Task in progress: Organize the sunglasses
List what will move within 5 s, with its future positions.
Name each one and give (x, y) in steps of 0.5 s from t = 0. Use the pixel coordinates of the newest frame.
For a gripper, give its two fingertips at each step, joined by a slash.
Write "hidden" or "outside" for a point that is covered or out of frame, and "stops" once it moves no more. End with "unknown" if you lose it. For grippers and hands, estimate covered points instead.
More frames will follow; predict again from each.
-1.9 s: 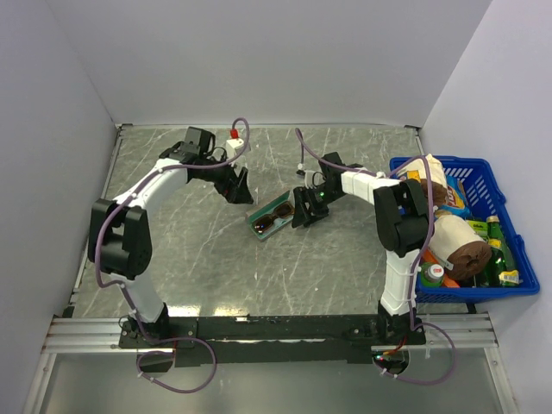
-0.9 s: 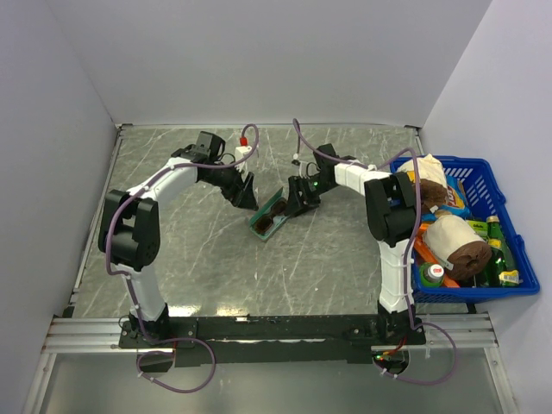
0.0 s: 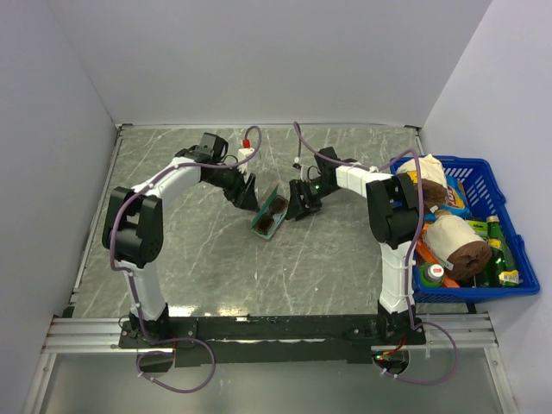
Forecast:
robot's left gripper: (252, 201)/(260, 210) (254, 202)/(261, 210) (257, 204)/(262, 209) (259, 207)/(262, 210) (261, 208)/(263, 210) (262, 208)/(264, 211) (263, 209)/(265, 211) (263, 209)/(266, 212) (266, 210)/(269, 213) (272, 220)/(274, 223) (271, 219)/(277, 225)

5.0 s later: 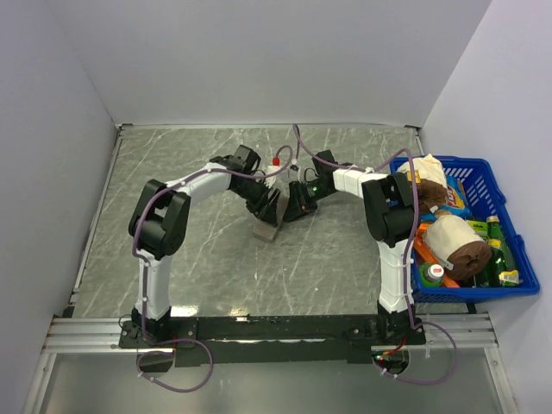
grey glasses case with green lining: (272, 218) (272, 218) (272, 218) (271, 218) (269, 216) (271, 211) (266, 205) (266, 202) stops
robot's left gripper: (270, 218)/(277, 225) (259, 202)/(273, 217) (266, 211)/(280, 228) (266, 211)/(279, 230) (260, 207)/(269, 228) (256, 197)/(262, 219) (248, 188)/(253, 211) (249, 189)/(253, 209) (247, 187)/(252, 208) (239, 177)/(248, 201) (160, 148)/(190, 164)
robot's right gripper: (284, 219)/(288, 219) (297, 203)/(311, 200) (314, 185)/(332, 172) (319, 192)/(337, 176) (319, 194)/(337, 177) (319, 196)/(337, 180) (319, 195)/(337, 178) (319, 196)/(338, 180) (319, 196)/(338, 180) (324, 193)/(344, 176) (354, 177)/(386, 162)

